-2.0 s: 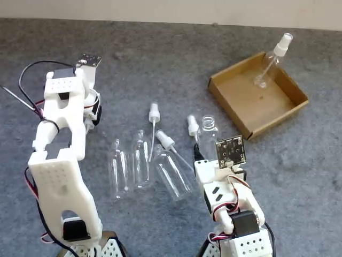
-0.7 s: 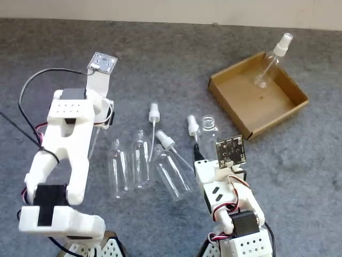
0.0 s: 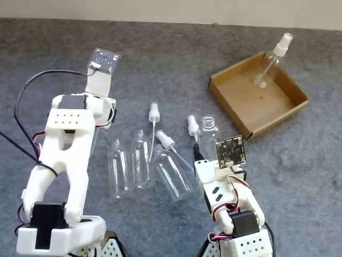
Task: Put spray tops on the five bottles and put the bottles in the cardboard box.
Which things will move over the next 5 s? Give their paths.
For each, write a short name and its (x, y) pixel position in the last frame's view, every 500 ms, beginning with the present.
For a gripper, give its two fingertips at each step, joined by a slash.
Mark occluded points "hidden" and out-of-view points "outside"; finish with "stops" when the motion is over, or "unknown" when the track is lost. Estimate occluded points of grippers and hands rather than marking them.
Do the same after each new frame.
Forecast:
clear plastic bottle: (208, 140) (208, 140) (208, 140) (208, 140) (208, 140) (208, 140) (208, 140) (208, 140) (208, 140) (208, 140) (199, 142)
white spray top with tube: (99, 123) hidden hidden (113, 109) (113, 109) (113, 109) (113, 109) (113, 109) (113, 109) (118, 109) (120, 110)
left gripper: (95, 114)/(107, 116) (97, 106)/(110, 108) (106, 106)/(119, 108) (108, 106)/(121, 108) (107, 105)/(121, 108) (107, 105)/(121, 108) (107, 105)/(121, 108) (107, 105)/(121, 108) (107, 105)/(121, 108) (112, 105)/(126, 109) (114, 106)/(128, 109)
right gripper: (196, 143)/(221, 141) (196, 143)/(221, 141) (196, 143)/(221, 141) (196, 143)/(221, 141) (196, 143)/(221, 141) (196, 143)/(221, 141) (196, 143)/(221, 141) (196, 143)/(221, 141) (196, 143)/(221, 141) (196, 143)/(221, 141) (186, 146)/(213, 140)

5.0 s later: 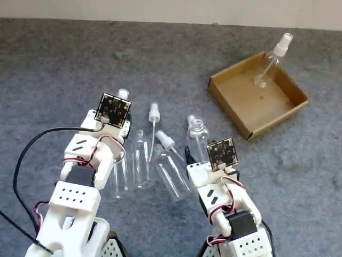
clear plastic bottle: (199, 142) (199, 142) (187, 146) (180, 149) (180, 146) stops
white spray top with tube: (120, 110) (120, 110) (133, 111) (132, 99) (123, 92) (111, 91) (112, 77) (144, 72) (146, 72) (144, 82) (142, 86)
left gripper: (114, 106)/(128, 109) (114, 106)/(128, 109) (128, 106)/(141, 111) (125, 94)/(140, 97) (113, 89)/(130, 90) (100, 87)/(119, 87) (99, 75)/(119, 74) (126, 69)/(148, 68) (125, 70)/(149, 67) (126, 78)/(147, 77) (123, 82)/(144, 80)
right gripper: (186, 146)/(213, 140) (186, 146)/(212, 140) (174, 152)/(199, 142) (166, 154)/(192, 143) (163, 149)/(191, 138) (163, 146)/(191, 135) (162, 147)/(191, 137) stops

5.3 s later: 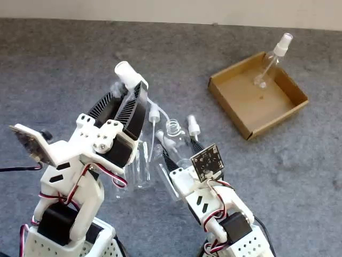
white spray top with tube: (140, 89) (151, 101) (171, 112) (173, 118) (175, 124) (177, 126) (179, 126) (178, 126) stops
left gripper: (121, 85)/(142, 82) (136, 99)/(154, 98) (157, 109)/(177, 111) (160, 115)/(179, 118) (162, 121)/(181, 124) (163, 126)/(186, 132) (163, 129)/(191, 141) (160, 128)/(184, 137) (156, 125)/(173, 130) (152, 122)/(162, 123) (156, 124)/(165, 125)

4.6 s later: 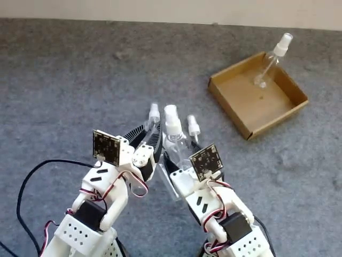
clear plastic bottle: (178, 147) (181, 148) (183, 149) (185, 152) (189, 149) (189, 147) (185, 148) (186, 150) (196, 146) (208, 133) (214, 113)
white spray top with tube: (174, 128) (178, 129) (181, 130) (182, 134) (181, 130) (180, 128) (176, 129) (179, 133) (190, 127) (203, 112) (214, 89)
left gripper: (151, 121)/(160, 122) (157, 124)/(166, 126) (162, 127)/(172, 128) (164, 129)/(173, 133) (162, 128)/(171, 131) (161, 128)/(170, 131) (158, 127)/(166, 130) (160, 128)/(168, 131) (166, 133)/(175, 135) (169, 137)/(180, 139) (173, 140)/(184, 143)
right gripper: (164, 151)/(191, 141) (166, 152)/(193, 141) (167, 153)/(195, 141) (169, 156)/(196, 138) (172, 150)/(198, 135) (173, 148)/(198, 134) (170, 150)/(195, 136) (170, 150)/(196, 137) (181, 145)/(206, 133) (191, 129)/(221, 120) (194, 109)/(229, 103)

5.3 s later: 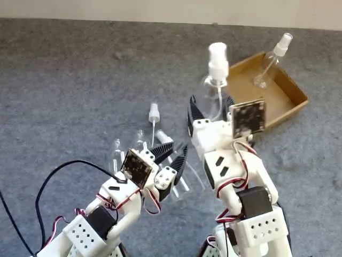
clear plastic bottle: (212, 100) (202, 103) (194, 111) (199, 121) (204, 121) (203, 123) (203, 124) (202, 127) (205, 130) (209, 133) (235, 117)
white spray top with tube: (219, 71) (209, 75) (200, 83) (207, 93) (211, 96) (207, 98) (207, 99) (210, 110) (214, 118) (220, 124) (244, 105)
left gripper: (176, 142)/(187, 145) (187, 148)/(197, 157) (185, 147)/(194, 155) (179, 142)/(188, 147) (190, 153)/(199, 161) (194, 156)/(201, 165) (196, 153)/(203, 163) (194, 149)/(201, 158) (195, 149)/(202, 159) (197, 151)/(204, 161) (195, 143)/(200, 150)
right gripper: (192, 96)/(229, 95) (177, 102)/(214, 103) (170, 110)/(207, 111) (174, 118)/(212, 118) (177, 118)/(217, 119) (177, 119)/(217, 119) (180, 120)/(217, 119) (181, 123)/(220, 122) (185, 126)/(225, 127) (188, 128)/(231, 132) (217, 109)/(254, 113)

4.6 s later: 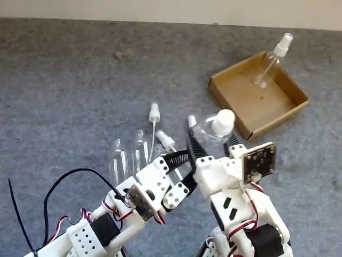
clear plastic bottle: (210, 133) (241, 112) (253, 96) (250, 79) (245, 71) (241, 76) (239, 79) stops
white spray top with tube: (221, 126) (249, 100) (260, 79) (255, 60) (248, 52) (245, 58) (243, 61) (247, 61) stops
left gripper: (197, 151)/(205, 161) (194, 141)/(199, 147) (185, 132)/(190, 136) (180, 129)/(184, 133) stops
right gripper: (189, 129)/(232, 133) (224, 104)/(260, 108) (238, 87)/(269, 91) (236, 75)/(264, 78) (232, 68)/(258, 70) (229, 72)/(254, 74) (227, 75)/(253, 77) (228, 75)/(256, 78) (230, 74)/(259, 77) (232, 71)/(261, 74) (236, 64)/(266, 68)

